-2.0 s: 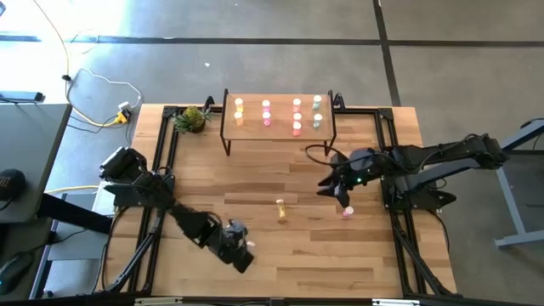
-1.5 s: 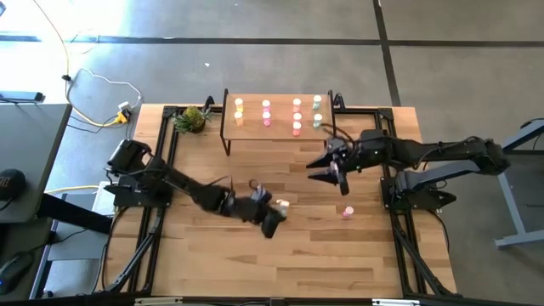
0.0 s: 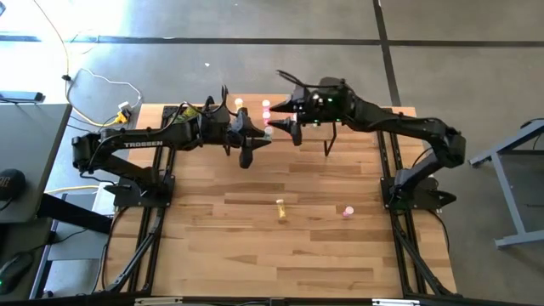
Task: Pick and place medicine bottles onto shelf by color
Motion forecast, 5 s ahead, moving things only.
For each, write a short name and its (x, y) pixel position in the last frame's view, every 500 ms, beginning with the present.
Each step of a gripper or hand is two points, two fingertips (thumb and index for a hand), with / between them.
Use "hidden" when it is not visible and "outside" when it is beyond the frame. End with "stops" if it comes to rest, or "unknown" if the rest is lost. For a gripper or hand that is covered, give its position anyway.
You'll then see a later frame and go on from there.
green bottle with white cap: (269, 133) (269, 126) (269, 121) (269, 121) (268, 121) (271, 109) (259, 114) (244, 126) (240, 128) stops
robot's left gripper: (270, 137)/(271, 142) (271, 128)/(272, 133) (272, 124)/(273, 129) (272, 124)/(273, 130) (270, 123)/(273, 134) (253, 116)/(257, 131) (233, 106)/(239, 119) (229, 105)/(236, 119) stops
robot's right gripper: (268, 121)/(270, 110) (266, 126)/(267, 114) (266, 123)/(267, 115) (266, 122)/(267, 117) (266, 121)/(267, 116) (272, 111)/(274, 106) (255, 113)/(256, 107) (240, 130)/(241, 124) stops

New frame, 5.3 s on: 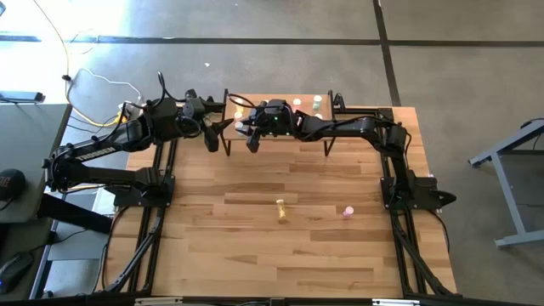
robot's left gripper: (227, 105)/(234, 119) (227, 105)/(234, 119) (227, 106)/(234, 119) (227, 106)/(234, 119) (227, 107)/(234, 120) (227, 107)/(234, 120) (227, 109)/(234, 121) (227, 109)/(234, 122) (226, 111)/(233, 123) (226, 111)/(233, 123) (233, 116)/(239, 128)
robot's right gripper: (236, 129)/(238, 124) (236, 129)/(239, 122) (241, 124)/(245, 116) (261, 107)/(265, 99) (275, 103)/(279, 95) (274, 112)/(278, 103) (270, 102)/(275, 93) (274, 119)/(278, 111) (278, 124)/(282, 115) (282, 123)/(286, 114) (278, 110)/(282, 100)

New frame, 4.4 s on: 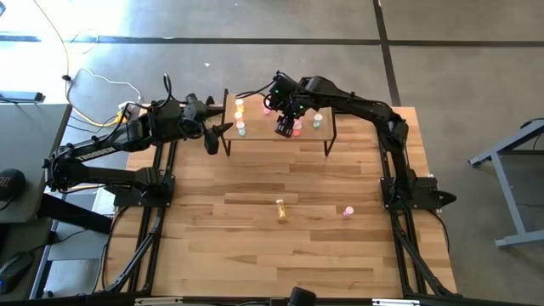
hand on the left: outside outside outside outside outside (238, 302)/(241, 289) (243, 299)/(244, 288) (250, 295)/(246, 288) (251, 293)/(247, 286) (247, 296)/(244, 288) (239, 303)/(240, 295)
robot's left gripper: (226, 111)/(233, 123) (231, 115)/(238, 127) (235, 116)/(241, 128) (254, 109)/(259, 124) (276, 101)/(279, 117) (286, 110)/(287, 125) (286, 117)/(285, 131) (287, 120)/(286, 134) (287, 121)/(287, 135) (283, 123)/(282, 137) (281, 129)/(281, 135)
robot's right gripper: (281, 123)/(284, 114) (278, 111)/(282, 101) (279, 109)/(279, 109) (291, 89)/(291, 89) (305, 74)/(306, 74) stops

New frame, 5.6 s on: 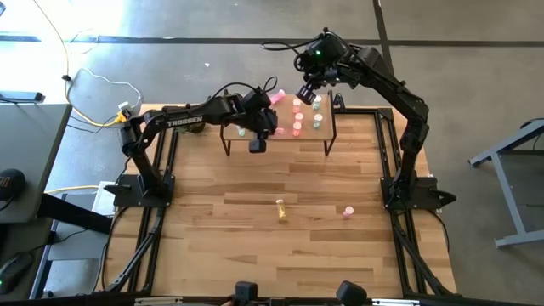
pink bottle with white cap: (277, 131) (272, 129) (268, 130) (264, 131) (265, 135) (275, 138) (276, 138) (277, 138) (277, 137) (274, 129) (284, 104)
robot's left gripper: (273, 129)/(273, 134) (269, 128)/(269, 134) (259, 118)/(259, 124) (260, 128)/(259, 134) (263, 129)/(261, 135) (272, 133)/(270, 137) (274, 132)/(271, 135) (275, 130)/(272, 133) (277, 131)/(273, 135) (270, 113)/(269, 126) (260, 96)/(266, 111)
robot's right gripper: (303, 77)/(303, 77) (302, 79)/(302, 78) (282, 103)/(283, 97) (271, 125)/(272, 119) (270, 134)/(271, 130) (272, 138)/(272, 135) (275, 141)/(275, 139) (276, 141)/(275, 140) (275, 141)/(275, 140) (275, 133)/(275, 132) (284, 112)/(285, 109)

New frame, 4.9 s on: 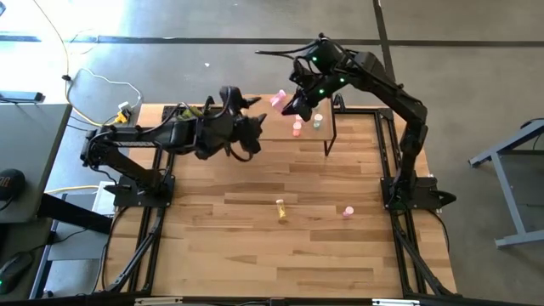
pink bottle with white cap: (280, 105) (286, 97) (277, 93) (273, 99) (272, 100) (271, 103) (266, 109) (261, 116) (257, 122) (257, 125) (257, 128)
robot's left gripper: (262, 99)/(267, 114) (260, 97)/(265, 113) (253, 78)/(257, 93) (264, 90)/(267, 104) (269, 95)/(271, 105) (269, 97)/(271, 104) (267, 97)/(268, 104) (259, 100)/(259, 107) (257, 120)/(256, 126) (256, 124)/(255, 130) (255, 125)/(254, 130)
robot's right gripper: (283, 114)/(284, 112) (286, 95)/(287, 91) (283, 98)/(283, 93) (276, 104)/(276, 100) (274, 106)/(274, 102) (275, 107)/(275, 102) (275, 107)/(276, 97) (281, 93)/(285, 81) (286, 86)/(290, 75) stops

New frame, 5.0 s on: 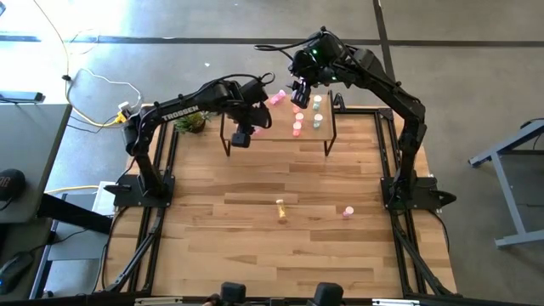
hand on the left: (218, 304)/(212, 302) (218, 304)/(212, 300) (218, 304)/(212, 297) (218, 304)/(213, 299) (221, 303)/(216, 295) (221, 292)/(215, 281) (224, 291)/(215, 281) outside outside outside outside
robot's left gripper: (255, 125)/(254, 130) (256, 123)/(255, 130) (257, 121)/(255, 130) (256, 120)/(255, 129) (264, 109)/(263, 118) (271, 78)/(275, 86) (268, 70)/(272, 76) (263, 83)/(265, 89) (243, 79)/(246, 85) (233, 94)/(236, 100) (233, 99)/(237, 104)
robot's right gripper: (287, 86)/(291, 75) (287, 85)/(291, 74) (287, 85)/(291, 74) (287, 85)/(291, 74) (287, 85)/(291, 74) (287, 85)/(292, 74) (288, 83)/(293, 73) (288, 79)/(295, 70) (281, 48)/(289, 41) (280, 28)/(287, 20) (273, 52)/(280, 47)

